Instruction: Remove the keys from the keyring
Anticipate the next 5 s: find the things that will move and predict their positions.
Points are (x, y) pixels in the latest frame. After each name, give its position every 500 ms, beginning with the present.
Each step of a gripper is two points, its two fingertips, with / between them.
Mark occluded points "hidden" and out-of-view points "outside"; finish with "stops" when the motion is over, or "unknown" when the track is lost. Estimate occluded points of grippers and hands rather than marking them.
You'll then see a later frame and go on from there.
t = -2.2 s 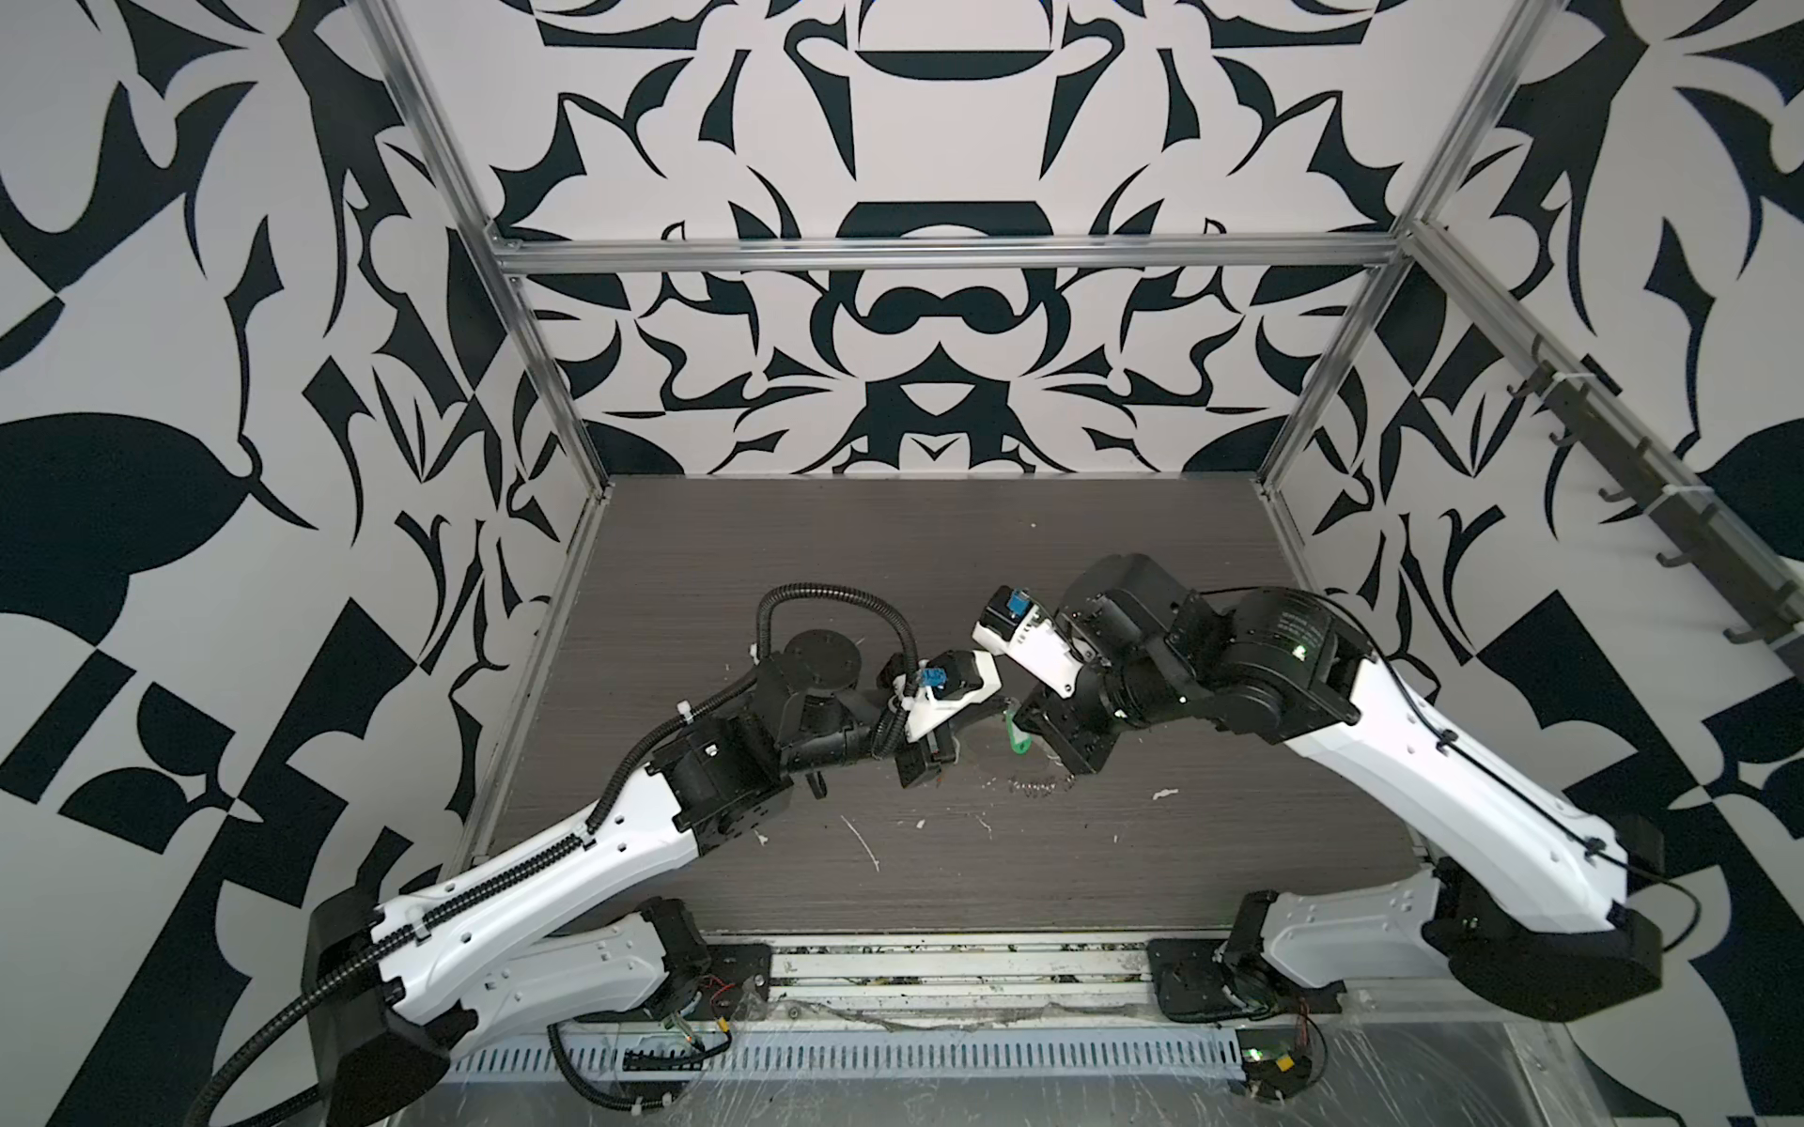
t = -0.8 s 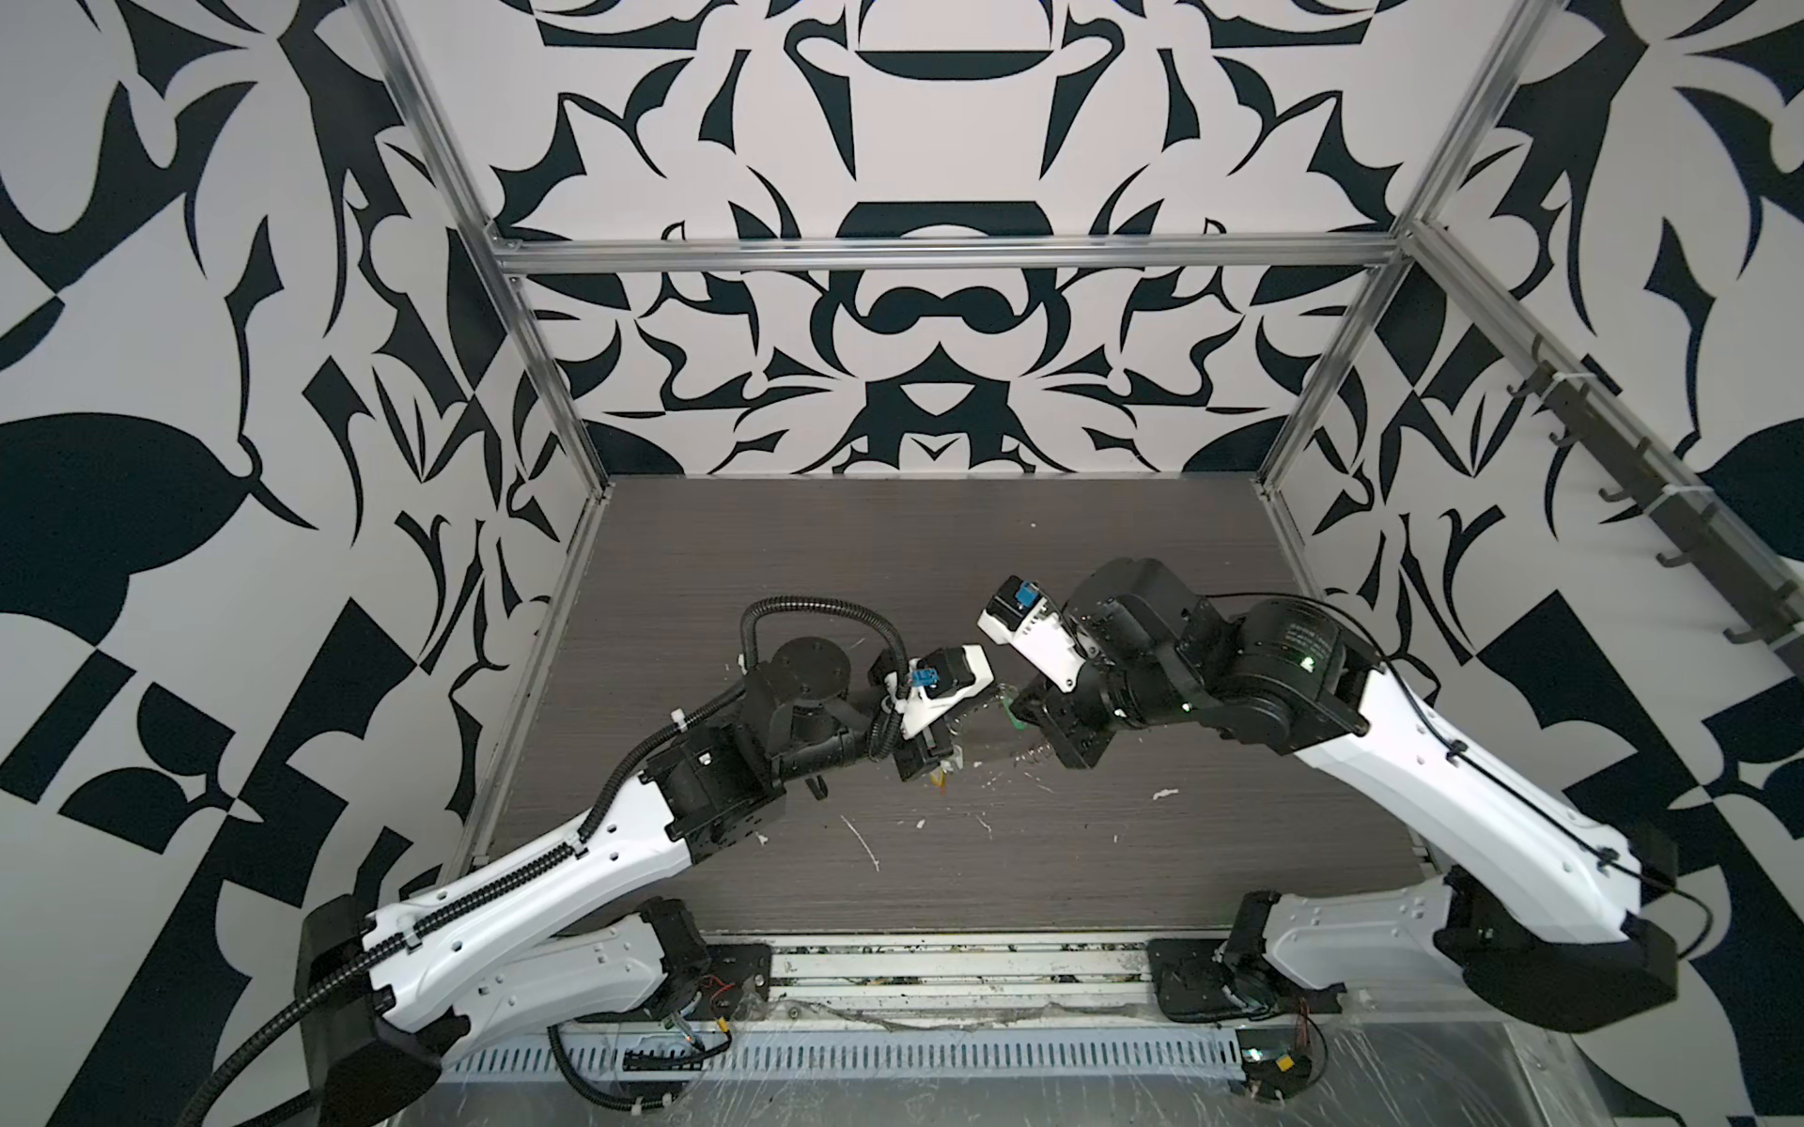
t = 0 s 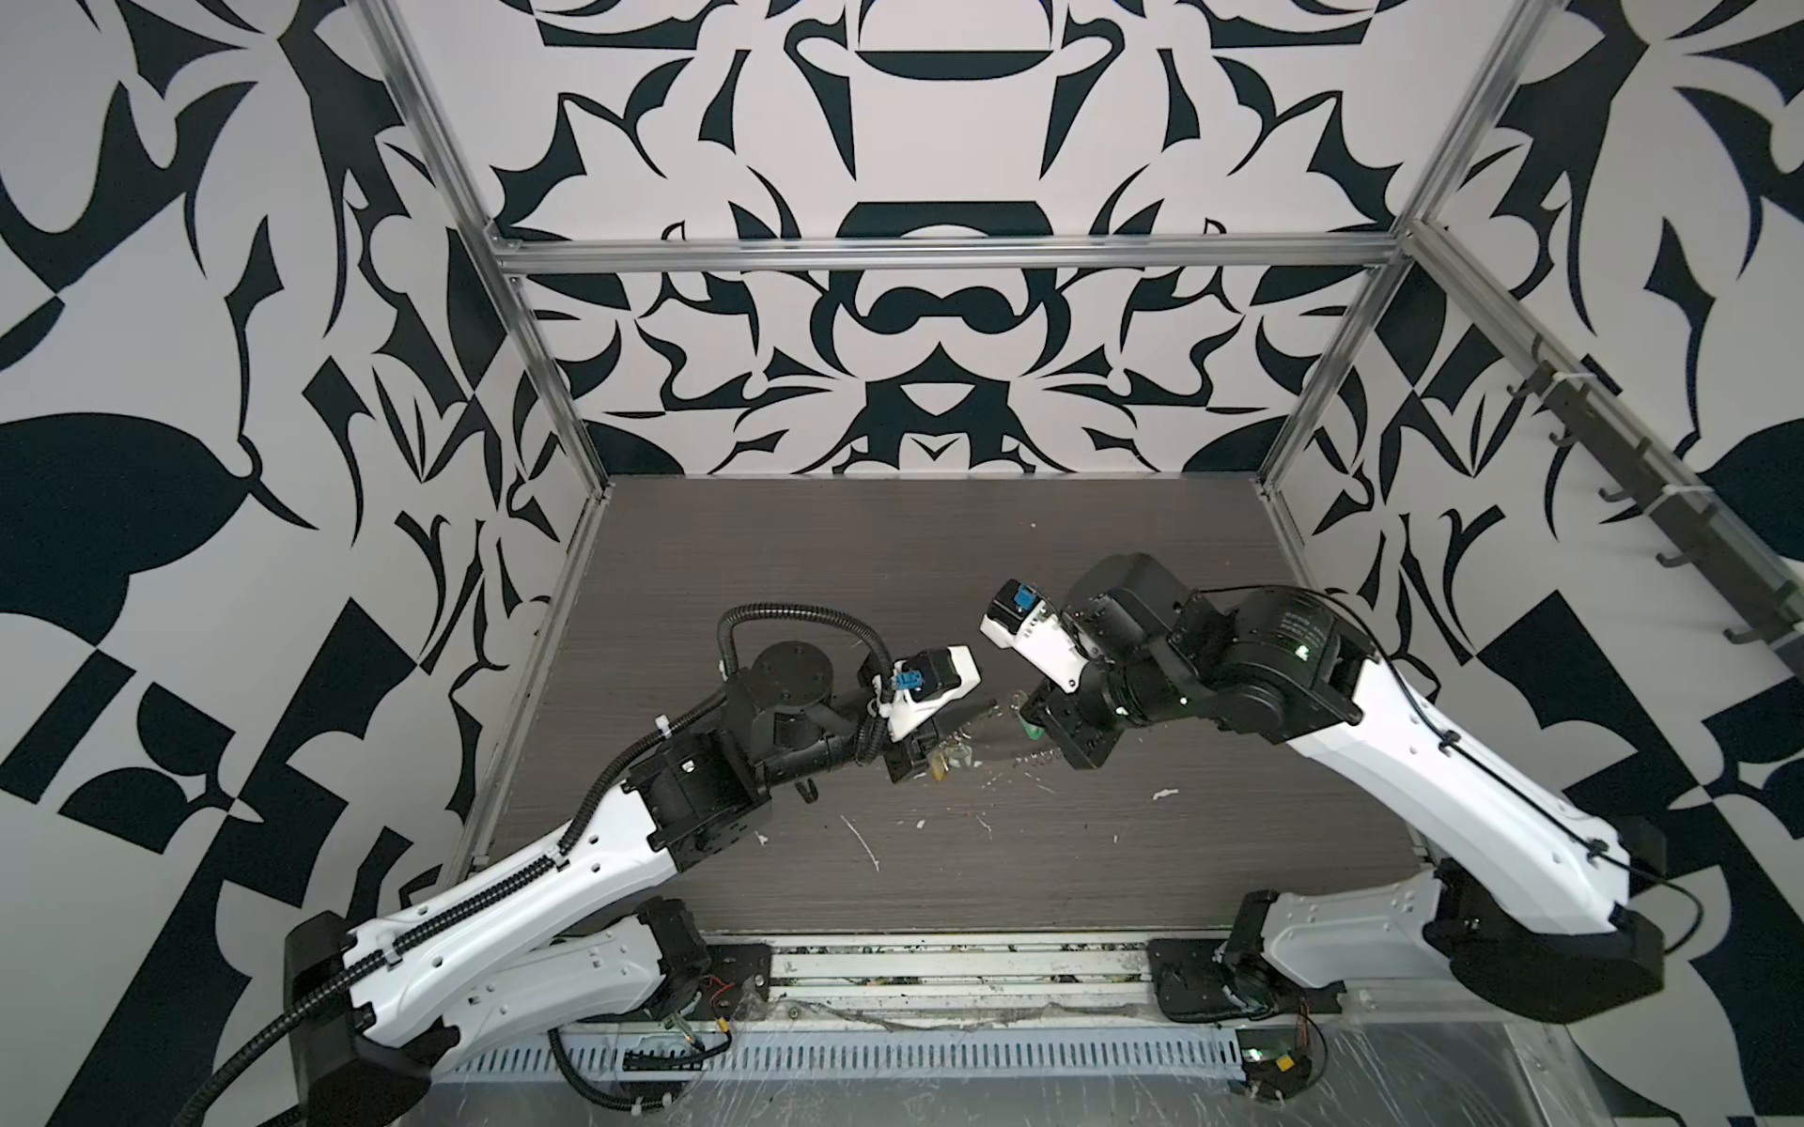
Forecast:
left gripper: (995, 699)/(995, 707) (989, 705)/(989, 713) (979, 706)/(979, 714) (967, 702)/(967, 711) (955, 695)/(955, 703) (953, 704)/(953, 713) (969, 708)/(969, 717) (989, 710)/(989, 718) stops

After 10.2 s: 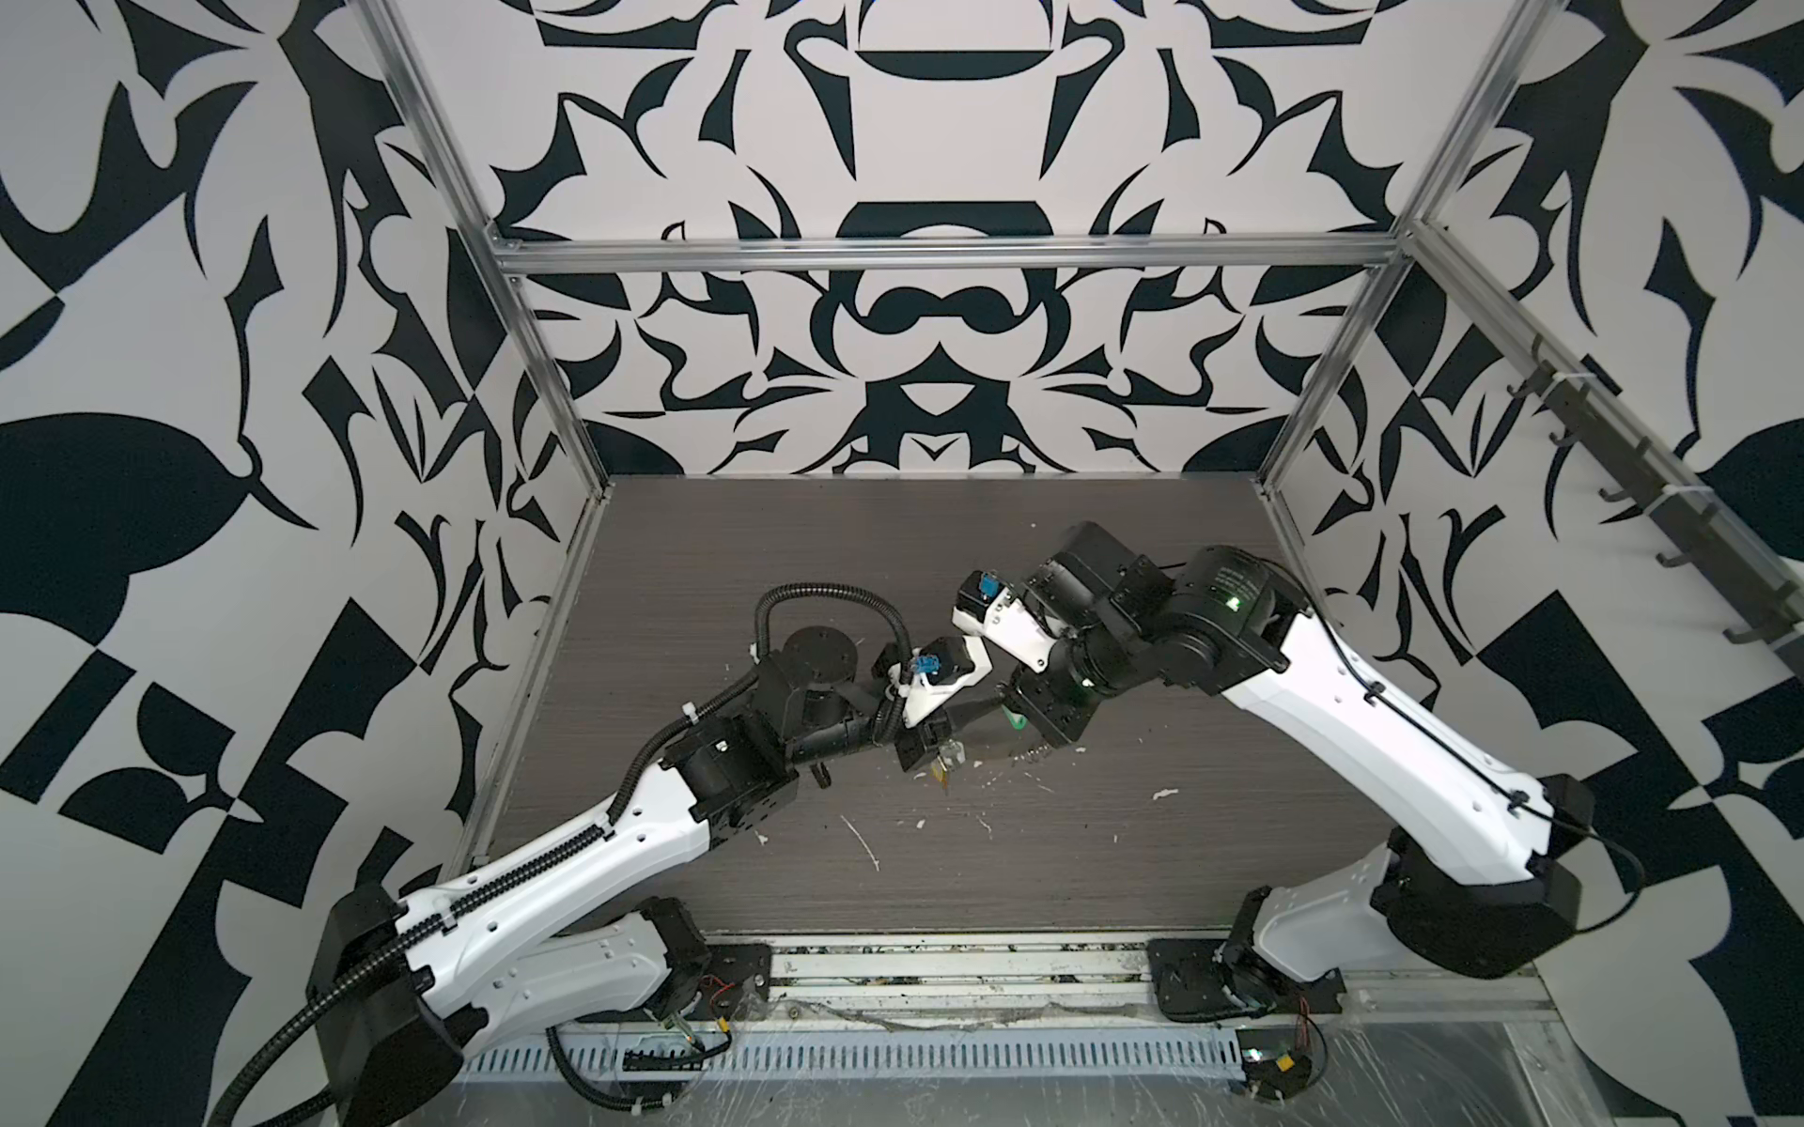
key with green tag: (1018, 718) (1015, 718) (1017, 722) (1018, 723) (1018, 721) (1018, 722) (1016, 721) (1012, 716) (1009, 702) stops

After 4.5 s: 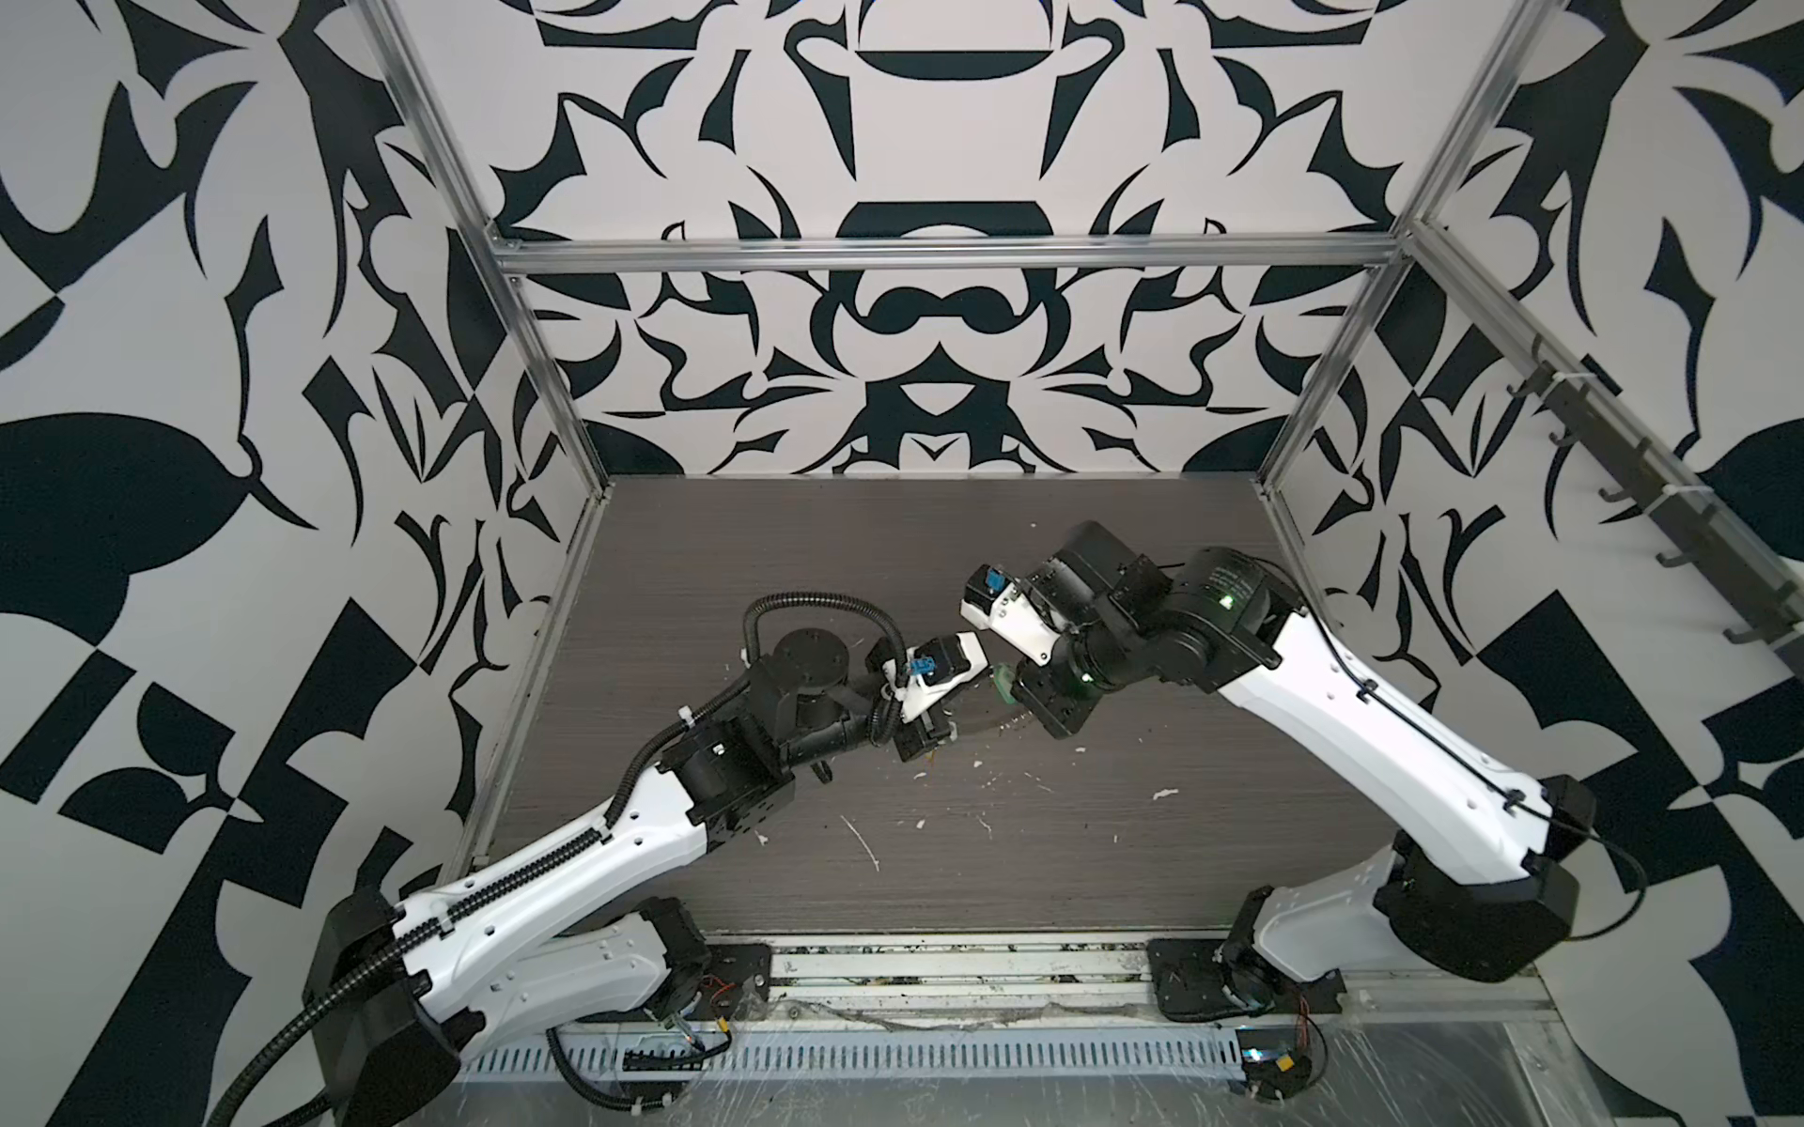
key with green tag: (1004, 685) (1003, 693) (999, 689) (987, 691) (973, 696) (968, 696) (968, 699) (970, 699) (971, 700) (973, 694) (973, 681)
small silver key: hidden hidden (1058, 649) (1054, 650) (1032, 659) (1014, 663) (1007, 660) (1006, 659) (1006, 659) hidden hidden
left gripper: (987, 671)/(987, 679) (986, 673)/(986, 682) (982, 672)/(982, 680) (970, 677)/(970, 685) (956, 685)/(956, 693) (953, 684)/(953, 692) (953, 686)/(953, 695) (953, 689)/(953, 697) (955, 691)/(955, 700) (958, 685)/(958, 693) (958, 671)/(958, 679)
right gripper: (1009, 685)/(1015, 693) (1019, 679)/(1025, 688) (1059, 658)/(1063, 666) (1054, 656)/(1058, 664) (1032, 662)/(1037, 671) (1014, 663)/(1019, 672) (1006, 659)/(1011, 669) (1020, 635)/(1033, 653) (1048, 624)/(1064, 643) (1034, 667)/(1039, 676) (990, 698)/(996, 708)

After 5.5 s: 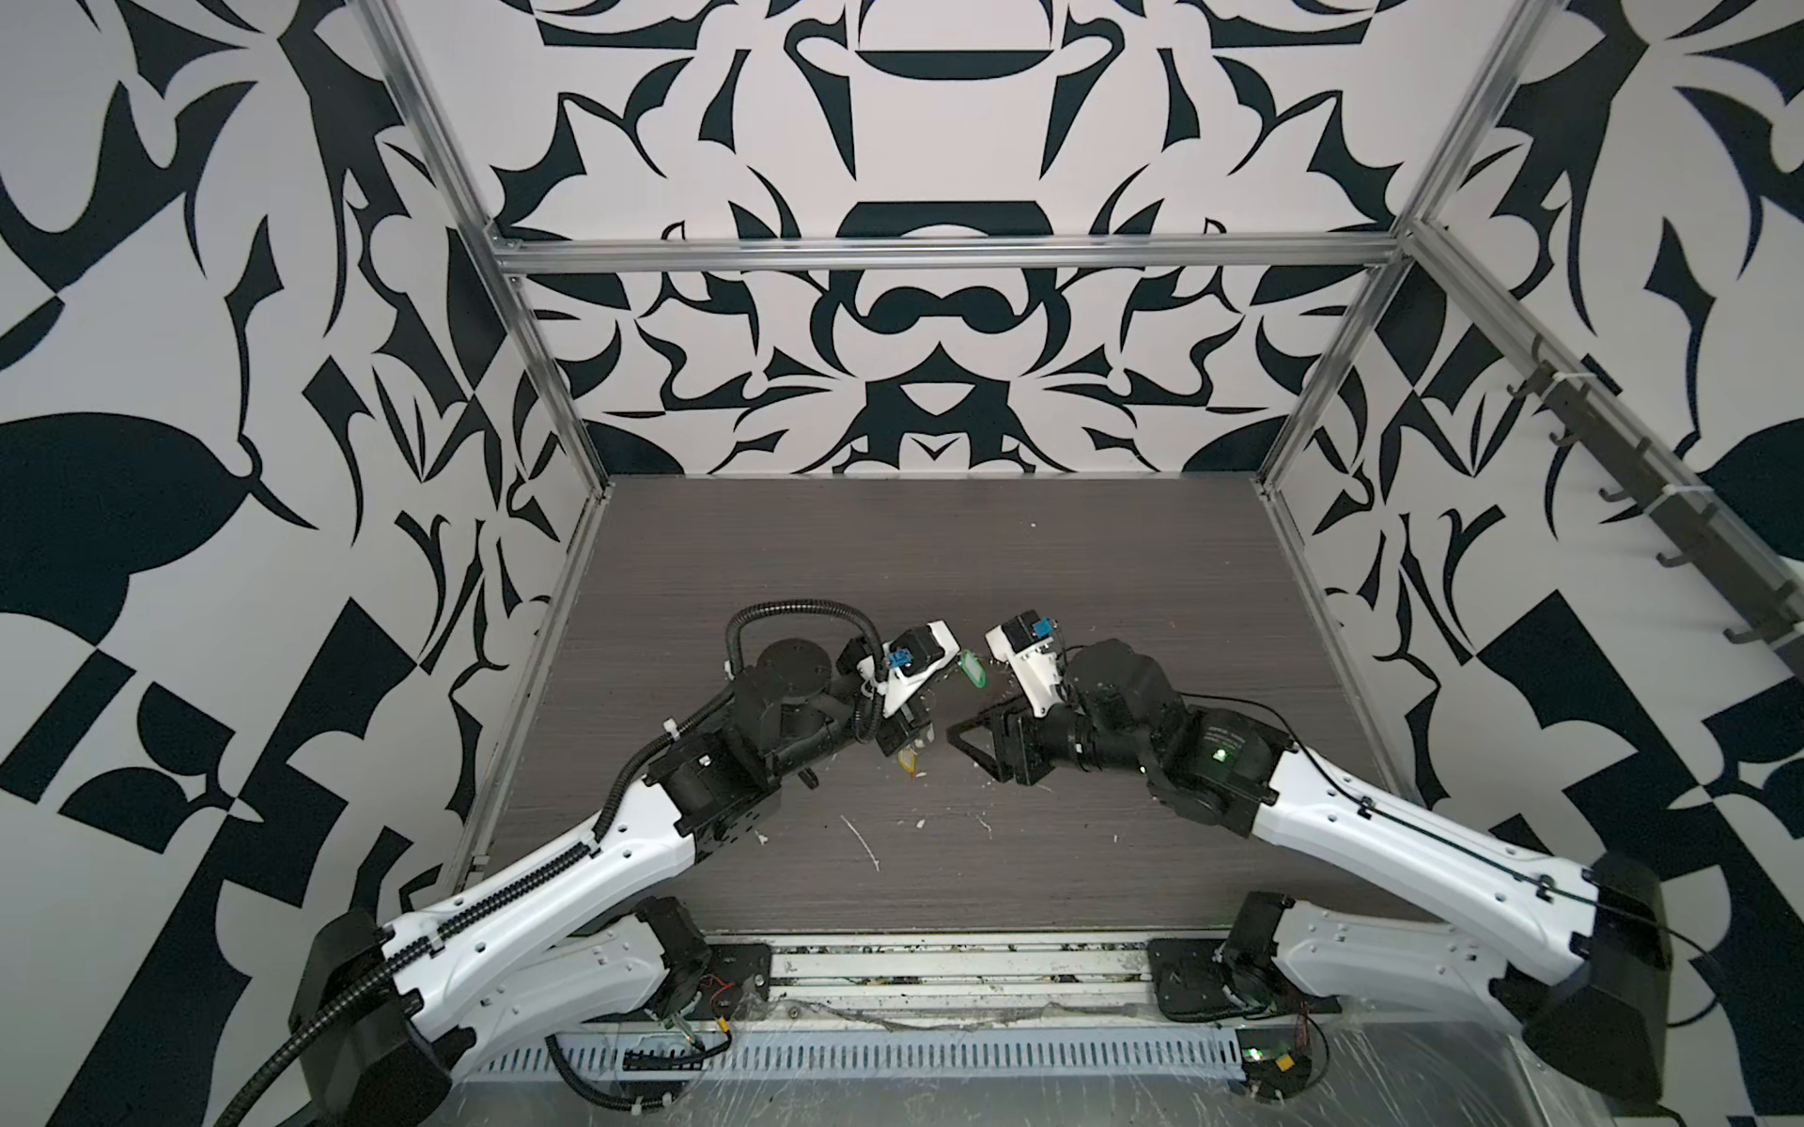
right gripper: (947, 730)/(953, 741) (956, 720)/(963, 731) (980, 708)/(990, 720) (1009, 691)/(1023, 707) (996, 704)/(1006, 716) (985, 704)/(994, 716) (978, 701)/(987, 712) (975, 695)/(983, 707) stops

